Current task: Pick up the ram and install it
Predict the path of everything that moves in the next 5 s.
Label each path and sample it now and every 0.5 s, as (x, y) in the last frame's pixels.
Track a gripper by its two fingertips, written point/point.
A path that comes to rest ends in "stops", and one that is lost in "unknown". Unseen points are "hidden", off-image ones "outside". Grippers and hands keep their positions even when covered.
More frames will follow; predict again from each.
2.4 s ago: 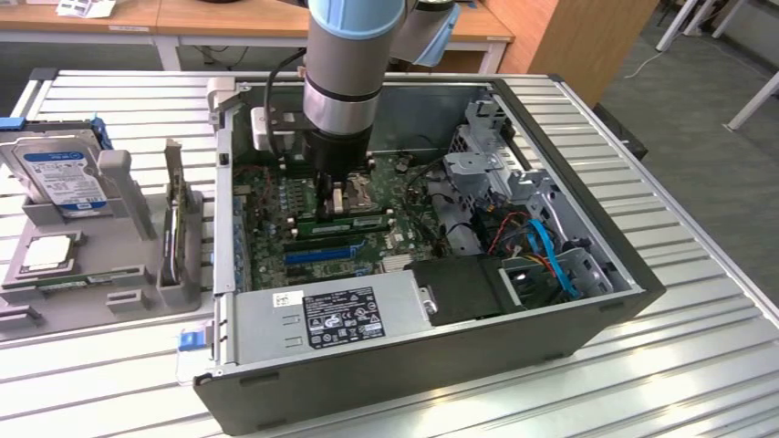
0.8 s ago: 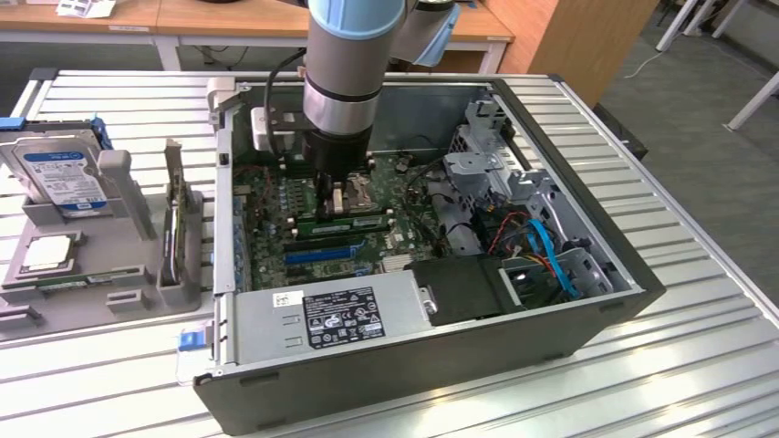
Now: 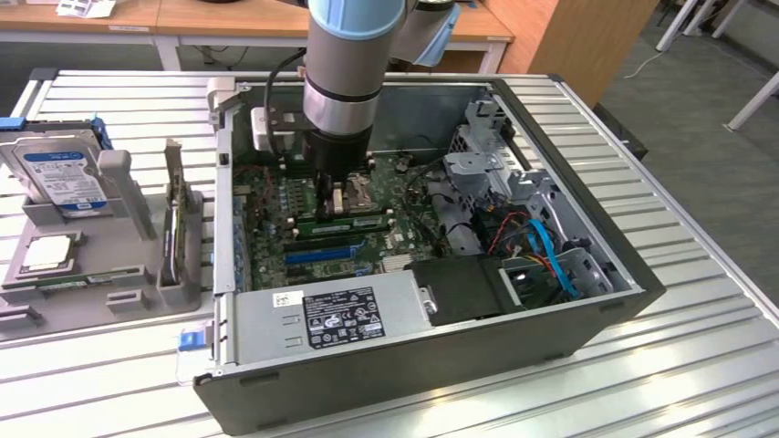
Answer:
black robot gripper: (325, 223)/(325, 219) (325, 219)/(325, 215) (325, 215)/(325, 212) (325, 209)/(325, 206) (325, 203)/(325, 200) (325, 198)/(325, 194) (325, 193)/(325, 189) (326, 187)/(326, 184) (326, 182)/(326, 178) (326, 177)/(326, 174) (327, 173)/(327, 169)

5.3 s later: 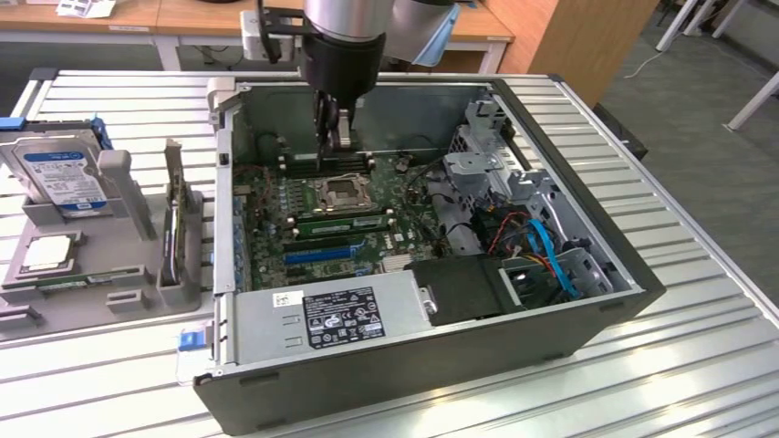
black robot gripper: (327, 170)/(327, 167) (327, 166)/(327, 163) (327, 164)/(327, 161) (327, 164)/(327, 161) (333, 164)/(333, 160) (341, 163)/(341, 160) (348, 163)/(348, 159) (355, 162)/(355, 159) (363, 162)/(363, 158) stops

